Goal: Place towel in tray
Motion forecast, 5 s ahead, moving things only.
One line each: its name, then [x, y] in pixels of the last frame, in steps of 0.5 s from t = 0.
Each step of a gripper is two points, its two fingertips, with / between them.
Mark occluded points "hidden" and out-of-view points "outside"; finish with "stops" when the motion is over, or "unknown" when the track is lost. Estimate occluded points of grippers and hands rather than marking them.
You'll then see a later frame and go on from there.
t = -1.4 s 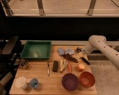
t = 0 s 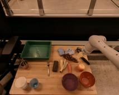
robot's right gripper: [77, 58]/[83, 53] [77, 58]/[83, 53] [77, 58]/[83, 53] [77, 57]/[81, 50] [76, 54]/[81, 47] [76, 54]/[81, 47] [75, 53]/[79, 47] [74, 53]/[78, 46] [72, 52]/[76, 46] [70, 52]/[74, 46] [69, 54]/[72, 48]

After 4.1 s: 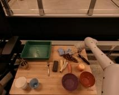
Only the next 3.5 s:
light blue patterned towel: [69, 52] [69, 51] [69, 51] [67, 49] [65, 47] [58, 46] [49, 47] [39, 49]
robot's right gripper: [72, 52]/[75, 46] [70, 52]/[73, 46] [69, 54]/[72, 48] [70, 52]/[70, 51] [69, 48]/[69, 48] [61, 47]/[61, 46] [51, 47]/[51, 46] [40, 51]/[40, 47]

